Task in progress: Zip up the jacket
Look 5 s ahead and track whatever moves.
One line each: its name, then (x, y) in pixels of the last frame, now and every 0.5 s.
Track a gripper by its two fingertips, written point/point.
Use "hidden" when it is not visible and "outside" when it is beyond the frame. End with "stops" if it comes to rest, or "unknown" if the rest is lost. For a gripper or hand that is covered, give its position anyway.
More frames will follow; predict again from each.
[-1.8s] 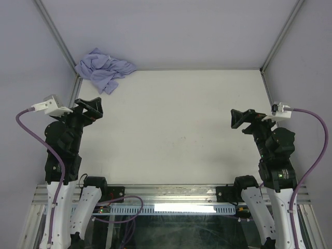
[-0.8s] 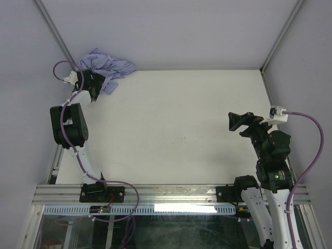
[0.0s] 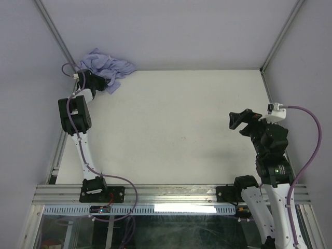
lavender jacket: (104, 70) (130, 77) (150, 95) (155, 107) (152, 108) (149, 108) (149, 94) (150, 103) (151, 115) (154, 125) (160, 126)
robot's left gripper: (111, 80)/(111, 80) (146, 49)/(147, 49) (152, 95)/(154, 95) (137, 111)/(152, 106) (161, 117)/(178, 119) (163, 123)/(168, 125) (160, 77)/(161, 77) (156, 51)/(156, 52) (117, 44)/(117, 44) (154, 58)/(158, 60) (148, 63)/(165, 65)
robot's right gripper: (231, 113)/(249, 117) (227, 113)/(245, 116) (218, 116)/(234, 116) (209, 120)/(223, 120) (208, 121)/(222, 121) (209, 123)/(223, 123) (217, 119)/(234, 120) (217, 112)/(234, 112) (209, 114)/(223, 110) (199, 119)/(212, 115) (177, 134)/(189, 128)

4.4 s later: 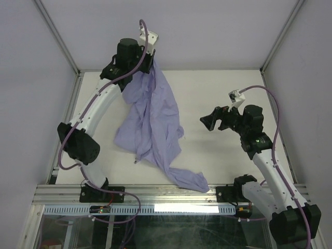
lavender jacket: (153, 125) (159, 126) (160, 126) (165, 125) (172, 123) (176, 121) (176, 120) (176, 119) (175, 122) (174, 123) (172, 124)
robot's left gripper: (151, 60)/(154, 61) (152, 55)/(168, 59) (122, 102)/(138, 97) (116, 125)/(132, 120) (119, 133)/(134, 128) (121, 132)/(135, 127) (128, 129)/(129, 129) (114, 120)/(115, 120) (111, 117)/(112, 117) (100, 91)/(101, 91) (109, 102)/(110, 102)
robot's right gripper: (201, 118)/(214, 114) (181, 132)/(193, 126) (166, 135)/(178, 130) (178, 128)/(178, 128) (221, 101)/(225, 101) (170, 123)/(183, 118) (171, 139)/(184, 136) (203, 131)/(218, 133) (173, 132)/(188, 129) (198, 130)/(213, 132) (211, 124)/(226, 129)

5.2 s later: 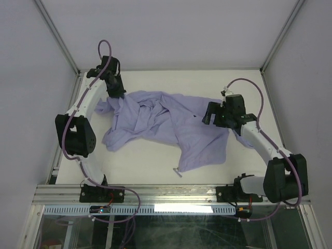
lavender jacket: (170, 124) (179, 115) (179, 115) (180, 115) (184, 117) (185, 117) (188, 115) (184, 120) stops
robot's left gripper: (122, 97)/(123, 97) (114, 92)/(127, 89) (96, 108)/(110, 102) (108, 111)/(118, 106) (124, 125)/(135, 123) (132, 133)/(137, 133) (131, 91)/(132, 90) (150, 121)/(150, 121) (175, 103)/(176, 103) (157, 106)/(167, 103) (149, 135)/(157, 134)
robot's right gripper: (203, 120)/(218, 123) (188, 134)/(202, 132) (183, 140)/(196, 137) (182, 142)/(195, 138) (182, 142)/(194, 138) (183, 144)/(195, 140) (188, 140)/(202, 137) (190, 141)/(205, 140) (197, 128)/(212, 130) (194, 123)/(209, 123) (188, 152)/(198, 150)

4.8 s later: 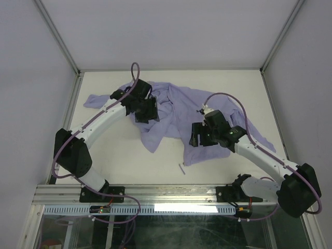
robot's left gripper: (149, 122)/(159, 120) (148, 145)/(154, 145) (154, 148)/(159, 147) (160, 154)/(167, 152) (162, 145)/(171, 143) (165, 140)/(174, 138) (173, 140)/(182, 136) (179, 143)/(187, 138) (184, 142)/(188, 140) (186, 141)/(186, 141) (185, 141)/(185, 140)
robot's right gripper: (190, 143)/(202, 142) (186, 161)/(194, 160) (183, 155)/(188, 154) (182, 153)/(190, 152) (188, 160)/(195, 159) (191, 157)/(191, 157) (185, 144)/(185, 144) (186, 144)/(186, 144) (187, 145)/(187, 145) (188, 146)/(188, 146) (182, 148)/(188, 147)

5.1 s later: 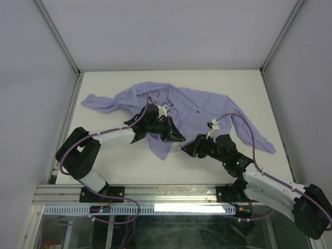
robot's left gripper: (185, 140)/(185, 140) (185, 139)/(186, 139) (185, 139)/(185, 139) (183, 139)/(184, 139) (182, 139)/(182, 139) (176, 138)/(181, 134) (174, 137)/(180, 138) (179, 143)/(181, 144) (177, 142)/(181, 143) (180, 142)/(182, 142) (178, 147)/(179, 147)
robot's right gripper: (182, 148)/(187, 147) (181, 145)/(188, 143) (179, 145)/(182, 144) (180, 145)/(181, 145) (180, 146)/(181, 146) (180, 141)/(180, 141) (181, 138)/(181, 138) stops

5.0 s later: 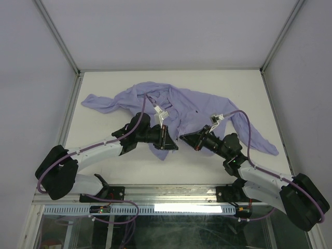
robot's left gripper: (177, 147)/(178, 148) (161, 146)/(168, 147) (157, 150)/(165, 152) (157, 153)/(165, 156) (163, 156)/(164, 157) (170, 144)/(170, 144) (173, 130)/(173, 130) (172, 128)/(172, 128) (173, 123)/(173, 123) stops
robot's right gripper: (180, 135)/(180, 135) (185, 137)/(185, 137) (186, 141)/(186, 141) (186, 141)/(186, 141) (187, 141)/(187, 141) (187, 140)/(187, 140) (184, 139)/(184, 139) (181, 136)/(181, 136) (180, 135)/(180, 135) (181, 132)/(181, 132) (181, 131)/(181, 131)

